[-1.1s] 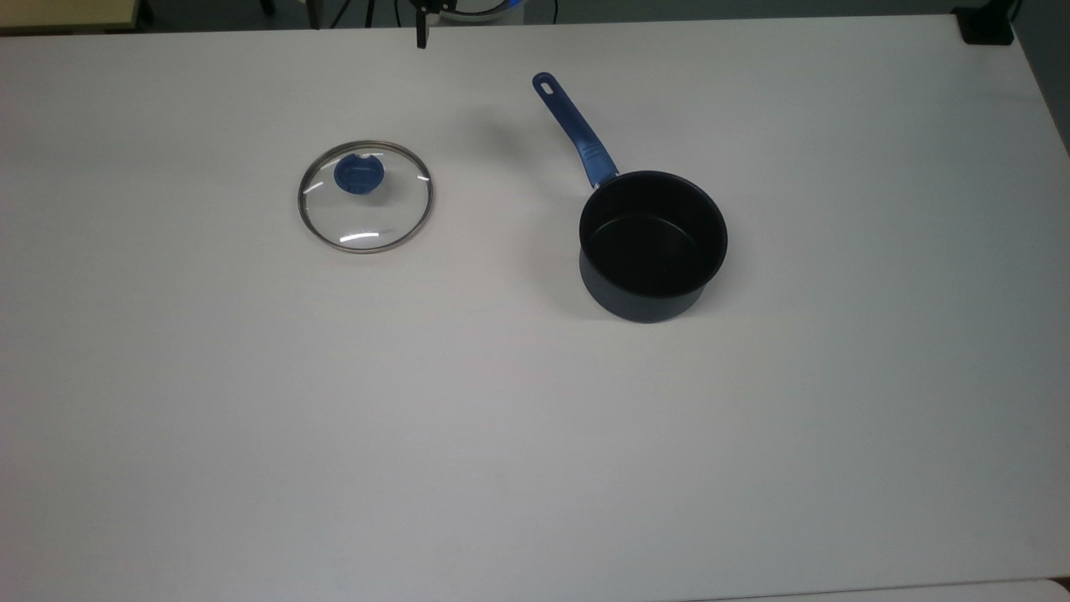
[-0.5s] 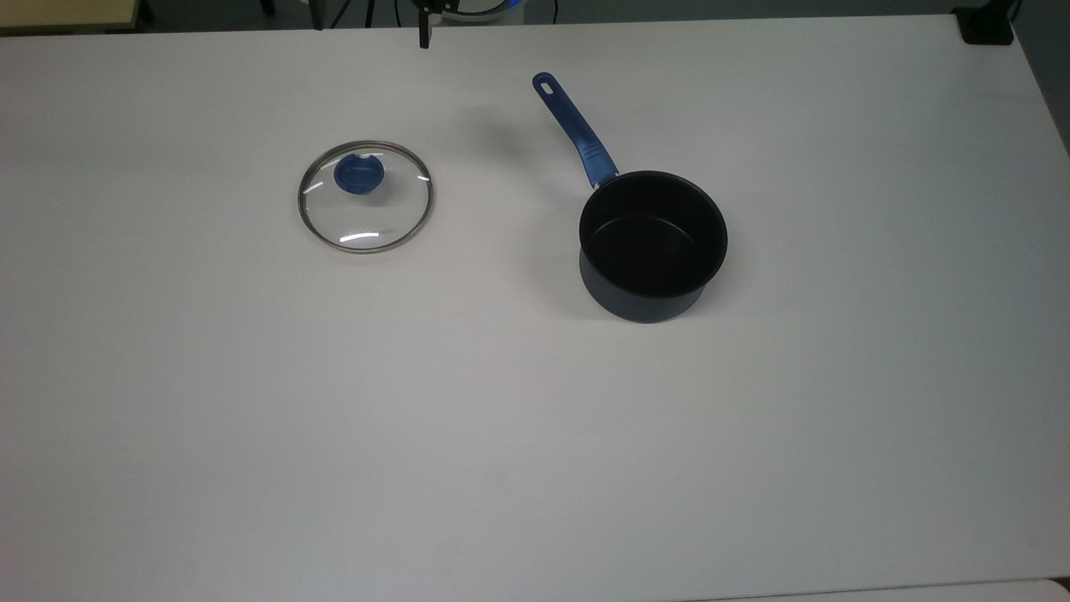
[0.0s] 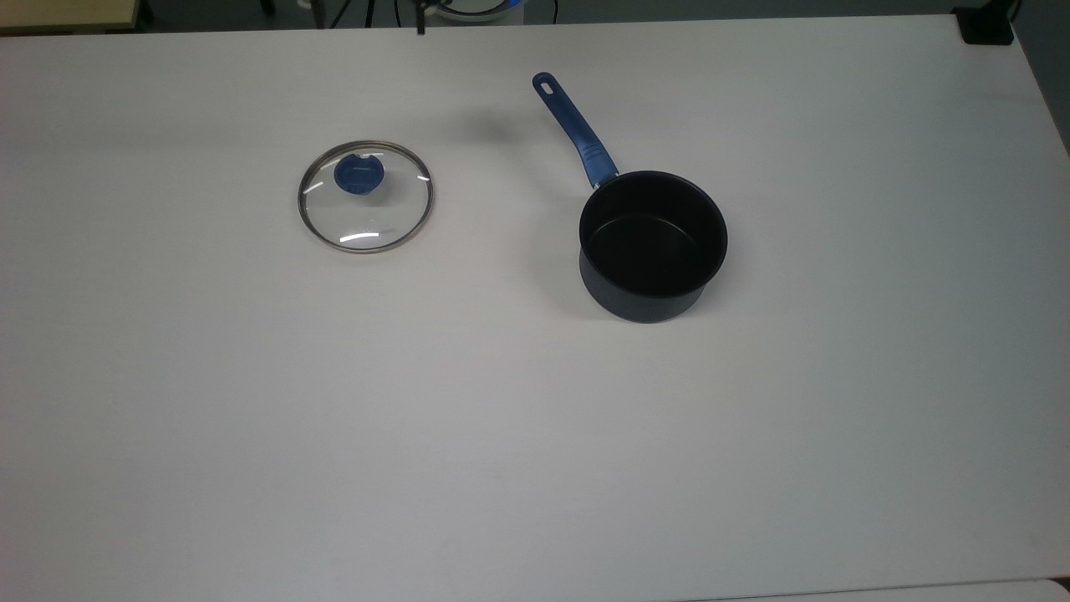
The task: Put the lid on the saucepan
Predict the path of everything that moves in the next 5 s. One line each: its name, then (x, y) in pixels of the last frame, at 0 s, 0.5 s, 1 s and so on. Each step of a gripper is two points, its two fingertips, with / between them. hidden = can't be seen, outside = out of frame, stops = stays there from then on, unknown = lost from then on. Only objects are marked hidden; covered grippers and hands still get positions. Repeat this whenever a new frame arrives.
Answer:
glass lid with blue knob: (366, 196) (366, 196) (366, 196) (361, 192) (353, 194) (377, 195) (523, 195) (653, 219) (670, 228) stops
gripper: (325, 28)/(414, 33) (310, 125)/(386, 140) (313, 161)/(382, 180) (319, 169)/(384, 188) (329, 183)/(382, 203) (349, 188)/(387, 201) (497, 177)/(543, 186) (634, 205)/(678, 214) (649, 216)/(692, 226) (642, 217)/(696, 229) (608, 187)/(688, 208)

